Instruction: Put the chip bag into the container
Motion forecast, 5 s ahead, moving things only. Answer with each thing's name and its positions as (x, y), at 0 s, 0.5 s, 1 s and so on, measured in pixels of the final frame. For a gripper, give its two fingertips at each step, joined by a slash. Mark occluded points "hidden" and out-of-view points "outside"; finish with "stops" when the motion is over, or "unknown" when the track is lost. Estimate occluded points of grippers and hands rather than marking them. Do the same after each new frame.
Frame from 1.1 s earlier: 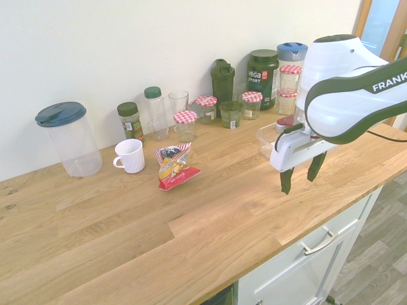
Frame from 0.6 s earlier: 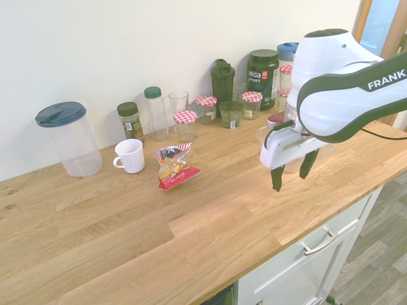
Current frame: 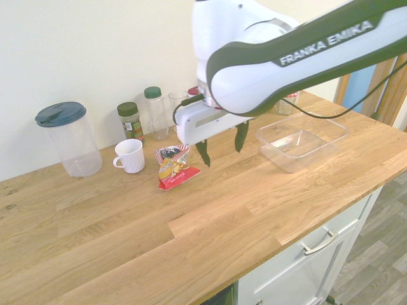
red and yellow chip bag: (175, 166) (175, 166) (175, 167) (175, 167) (176, 168) (178, 168) (193, 157) (242, 126) (281, 106) (297, 116) (307, 123)
robot gripper: (209, 166)/(238, 152) (181, 163)/(208, 148) (158, 160)/(182, 146) (161, 161)/(181, 150) (166, 163)/(179, 156) (170, 164)/(176, 161) (186, 153)/(189, 151) (236, 120)/(240, 119) (277, 99)/(281, 98) (292, 110)/(296, 109) (301, 116)/(305, 116)

